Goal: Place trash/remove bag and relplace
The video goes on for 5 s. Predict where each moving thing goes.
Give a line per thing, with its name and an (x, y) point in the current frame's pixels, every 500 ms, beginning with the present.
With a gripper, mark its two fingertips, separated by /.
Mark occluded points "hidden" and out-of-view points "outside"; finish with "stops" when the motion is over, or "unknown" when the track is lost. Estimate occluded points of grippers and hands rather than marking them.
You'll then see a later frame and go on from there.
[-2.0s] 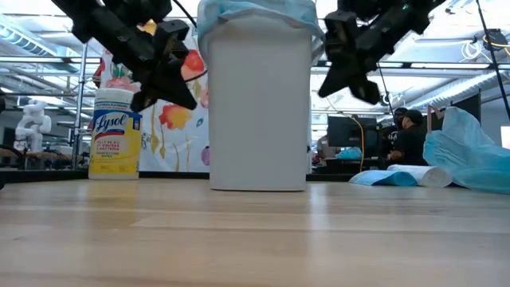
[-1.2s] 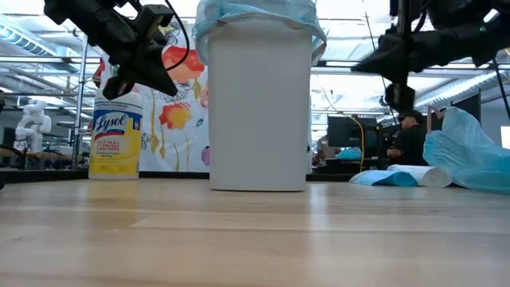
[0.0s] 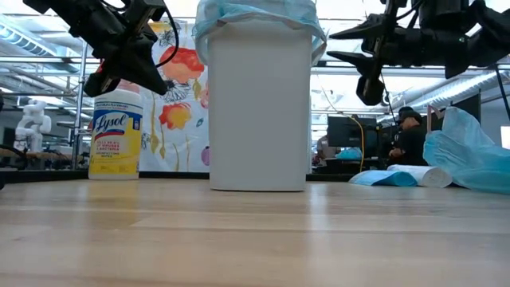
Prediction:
white trash bin: (259, 97) (259, 97) (259, 97) (259, 97) (259, 97) (259, 97) (257, 95) (254, 92) (253, 89) (258, 91) (265, 95)
blue plastic bin liner: (260, 60) (260, 60) (260, 60) (260, 60) (260, 60) (260, 59) (257, 55) (252, 50) (245, 44) (248, 46) (254, 49)
robot's right gripper: (329, 38)/(327, 51) (324, 43)/(323, 52) (321, 42)/(321, 42) (325, 44)/(323, 50) (324, 38)/(321, 51) (324, 31)/(322, 39) (323, 22)/(323, 22) outside outside (262, 20)/(262, 20) (275, 35)/(275, 35)

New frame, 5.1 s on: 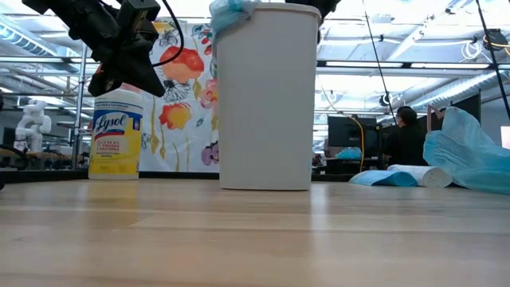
robot's right gripper: (281, 42)/(281, 42) (282, 49)/(282, 49) (319, 53)/(319, 53) (301, 64)/(301, 64) (288, 46)/(288, 46) (276, 36)/(276, 36) (279, 37)/(279, 37) (306, 31)/(306, 31) (284, 52)/(284, 52) (241, 20)/(241, 20) outside

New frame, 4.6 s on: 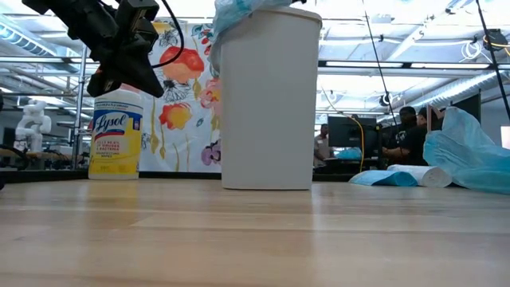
blue plastic bin liner: (257, 49) (257, 49) (257, 49) (257, 49) (257, 49) (257, 49) (257, 49) (259, 48) (259, 46) (257, 43) (249, 43)
robot's left gripper: (161, 94)/(161, 94) (164, 95)/(164, 95) (186, 107)/(186, 107) (206, 111)/(206, 111) (209, 99)/(209, 99) (211, 87)/(211, 87) (214, 74)/(214, 74) (220, 56)/(220, 56) (221, 45)/(221, 45) (221, 22)/(221, 22) outside
robot's right gripper: (237, 9)/(237, 9) outside (296, 32)/(296, 32) (337, 18)/(337, 18) (350, 38)/(350, 38) (338, 81)/(338, 81) (333, 76)/(333, 76) (333, 76)/(333, 76) (333, 76)/(333, 76) (333, 76)/(333, 76) (327, 66)/(327, 66)

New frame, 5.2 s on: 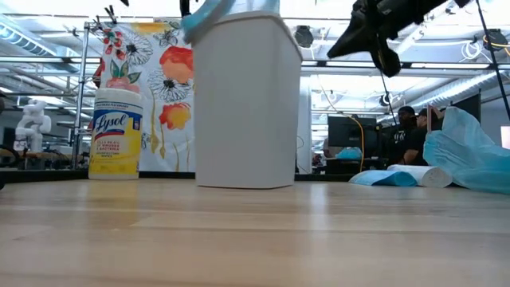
robot's left gripper: outside (231, 4)/(231, 4) (232, 2)/(232, 2) (231, 3)/(231, 3) outside outside outside (187, 19)/(187, 19) (196, 34)/(196, 34) (204, 19)/(204, 19) (204, 13)/(204, 13)
robot's right gripper: (328, 57)/(328, 57) (330, 18)/(330, 18) outside outside outside outside outside outside outside outside outside

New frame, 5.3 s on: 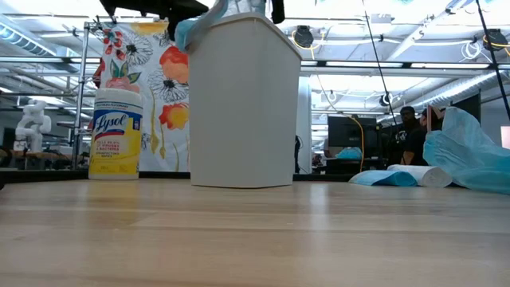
robot's left gripper: (207, 8)/(207, 8) outside (198, 9)/(198, 9) (204, 41)/(204, 41) (207, 23)/(207, 23) (213, 10)/(213, 10) (215, 8)/(215, 8) (215, 10)/(215, 10) (215, 9)/(215, 9) (218, 7)/(218, 7) (222, 6)/(222, 6)
robot's right gripper: outside outside outside outside (227, 5)/(227, 5) (225, 1)/(225, 1) (224, 1)/(226, 8) outside/(234, 4) outside outside/(231, 3) outside/(228, 7)

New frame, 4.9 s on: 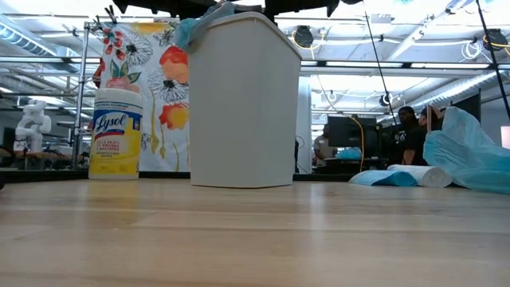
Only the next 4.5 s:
blue plastic bin liner: (230, 52) (230, 52) (230, 50) (229, 47) (229, 45) (232, 41) (236, 38) stops
robot's left gripper: (220, 6)/(220, 6) (225, 7)/(225, 7) (226, 6)/(226, 6) outside outside outside outside outside outside outside
robot's right gripper: outside/(229, 6) outside/(228, 8) outside outside outside outside outside outside outside outside

